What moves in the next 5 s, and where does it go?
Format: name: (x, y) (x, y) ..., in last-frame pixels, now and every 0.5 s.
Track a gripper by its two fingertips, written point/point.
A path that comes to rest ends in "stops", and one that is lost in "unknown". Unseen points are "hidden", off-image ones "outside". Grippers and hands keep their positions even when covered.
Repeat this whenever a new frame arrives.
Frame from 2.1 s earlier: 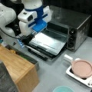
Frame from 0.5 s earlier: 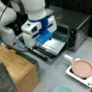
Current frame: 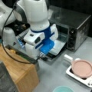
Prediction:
gripper: (41, 57)/(51, 48) (48, 73)/(58, 63) (56, 84)/(65, 73) (58, 90)/(67, 78) outside/(67, 84) outside/(68, 88) outside/(69, 89) outside/(69, 90) outside/(69, 90) outside outside

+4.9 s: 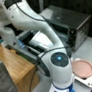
gripper: outside outside outside outside outside/(65, 90) (63, 90)/(66, 86) (71, 83)/(74, 78) (73, 78)/(77, 74) (79, 71)/(81, 67) (82, 66)/(85, 62) (83, 67)/(85, 63)

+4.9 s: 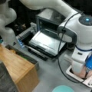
gripper: (83, 67)/(85, 63) (84, 69)/(86, 65) (85, 69)/(87, 65) (85, 69)/(88, 65) (83, 72)/(89, 63) (83, 71)/(89, 61) (77, 70)/(84, 60) (68, 80)/(76, 69) outside/(64, 80) outside/(63, 85) outside/(61, 90)

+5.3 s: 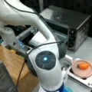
teal bowl: (63, 90) (63, 90) (63, 90) (63, 90) (63, 90) (64, 90) (66, 90) (67, 88) (69, 82) (71, 75) (77, 59)
gripper: outside/(61, 90) outside outside outside outside outside outside outside outside (66, 85)/(66, 85) (72, 69)/(72, 69)

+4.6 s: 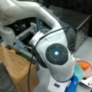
teal bowl: (71, 73) (78, 55) (78, 48) (71, 47) (58, 43) (46, 39) (41, 35) (36, 32) (37, 32) (42, 35) (47, 35)
gripper: (67, 83)/(67, 83) (73, 65)/(73, 65) (74, 55)/(74, 55) (66, 55)/(66, 55) (52, 50)/(52, 50) (38, 44)/(38, 44) (30, 36)/(31, 36) (29, 36)/(29, 35) (30, 37)/(30, 37) (36, 41)/(36, 40) (42, 40)/(42, 40)

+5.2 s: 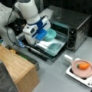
teal bowl: (49, 35) (46, 37) (43, 39) (43, 40) (43, 41) stops
gripper: (42, 40)/(43, 40) (41, 42)/(41, 41) (38, 44)/(38, 44) (38, 44)/(38, 44) (37, 46)/(40, 42) (35, 47)/(42, 40) (34, 44)/(42, 37) (35, 44)/(44, 38) (40, 44)/(49, 38) (49, 46)/(57, 39) (62, 50)/(69, 42)

